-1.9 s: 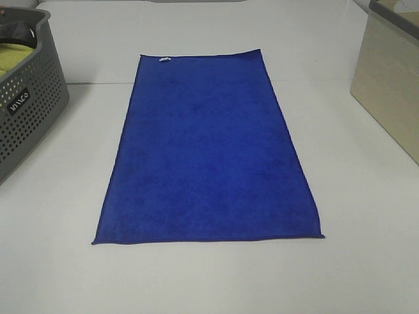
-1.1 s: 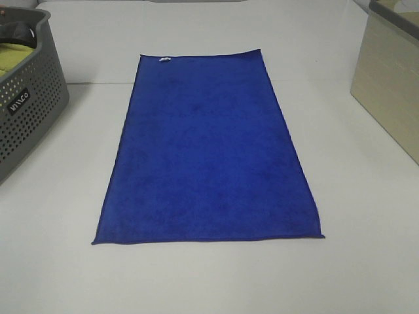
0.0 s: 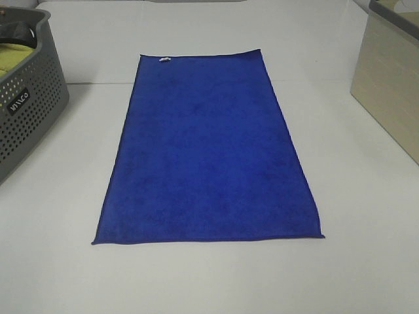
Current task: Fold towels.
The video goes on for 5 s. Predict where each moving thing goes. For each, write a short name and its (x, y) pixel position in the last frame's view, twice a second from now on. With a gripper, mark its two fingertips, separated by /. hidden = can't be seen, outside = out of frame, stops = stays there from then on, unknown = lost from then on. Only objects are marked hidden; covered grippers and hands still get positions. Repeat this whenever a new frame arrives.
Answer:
left gripper: outside outside outside outside outside outside outside (41, 164)/(12, 190) (89, 190)/(59, 216) (104, 197)/(76, 220) (121, 207)/(95, 225)
right gripper: outside outside outside outside outside outside outside (384, 181)/(411, 189) (334, 191)/(374, 201) (310, 194)/(342, 211) (283, 205)/(312, 218)

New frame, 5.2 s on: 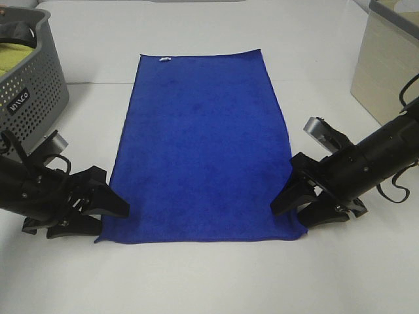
blue towel: (205, 154) (205, 154) (204, 177) (204, 198) (202, 160) (204, 132) (204, 113) (204, 109) (205, 110) (205, 114) (205, 118)
left gripper: (128, 211)/(103, 228) (117, 221)/(114, 227) (96, 252)/(92, 260) (82, 277)/(79, 287) (100, 186)/(97, 192) (127, 90)/(125, 95) (136, 52)/(134, 56) (139, 54)/(137, 58) (139, 64)/(137, 68) (144, 66)/(138, 71) (150, 68)/(136, 75)
right gripper: (272, 209)/(301, 220) (289, 218)/(294, 223) (311, 253)/(314, 260) (328, 281)/(332, 288) (311, 170)/(314, 176) (286, 83)/(289, 88) (277, 62)/(279, 66) (272, 65)/(274, 69) (267, 67)/(270, 71) (264, 71)/(278, 75) (264, 78)/(293, 84)

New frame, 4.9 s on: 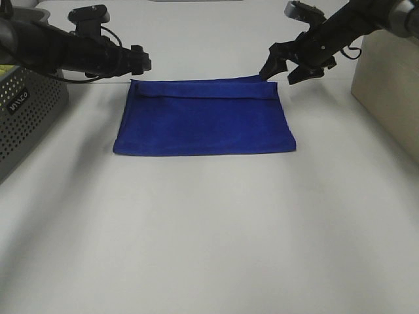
blue towel: (205, 118) (205, 118) (205, 118) (205, 118) (205, 121) (204, 139) (200, 166) (197, 156) (194, 133) (189, 137) (191, 141)
left gripper: (150, 65)/(139, 71) (152, 93)/(120, 106) (136, 128)/(100, 141) (152, 132)/(118, 141) (149, 141)/(134, 144) (131, 163)/(127, 164) (110, 191)/(105, 192) (114, 161)/(109, 163) (127, 111)/(123, 113) (122, 117)/(115, 119) (139, 109)/(100, 122)
right gripper: (261, 77)/(290, 82) (283, 87)/(311, 97) (286, 125)/(314, 139) (266, 136)/(292, 146) (271, 143)/(282, 147) (287, 166)/(291, 168) (302, 199)/(306, 201) (293, 167)/(297, 169) (276, 112)/(279, 114) (272, 122)/(277, 124) (252, 122)/(286, 133)

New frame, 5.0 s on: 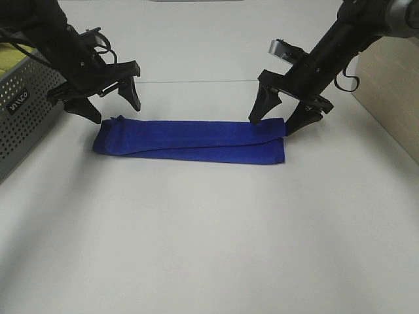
blue towel: (191, 141) (191, 141) (191, 141) (188, 140) (177, 135) (198, 132) (214, 135) stops
left gripper: (139, 109)/(100, 122) (132, 122)/(93, 132) (125, 132)/(95, 138) (118, 132)/(114, 133) (119, 105)/(115, 106) (187, 83)/(183, 85) (235, 99)/(225, 106) (249, 80)/(221, 100) (196, 51)/(168, 68) (178, 42)/(150, 57) (178, 46)/(150, 61)
right gripper: (252, 122)/(286, 133) (260, 114)/(295, 123) (265, 108)/(302, 115) (265, 108)/(302, 115) (265, 108)/(302, 115) (265, 108)/(302, 115) (265, 108)/(302, 115) (259, 100)/(293, 111) (226, 59)/(250, 89) (187, 64)/(209, 96) (184, 88)/(206, 117)

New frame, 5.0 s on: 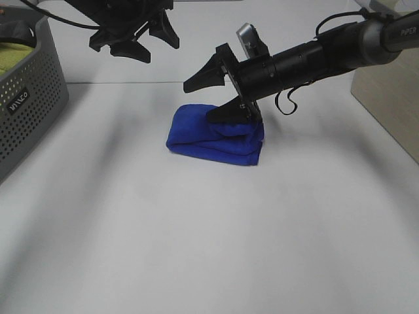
left gripper: (178, 46)/(150, 61) (177, 49)/(149, 63) (165, 52)/(135, 62) (121, 41)/(90, 48) (55, 20)/(25, 28) outside outside outside outside outside outside
right gripper: (184, 88)/(206, 117) (213, 104)/(237, 129) (227, 108)/(253, 127) (270, 98)/(305, 110) (333, 79)/(381, 83) outside outside outside outside outside outside

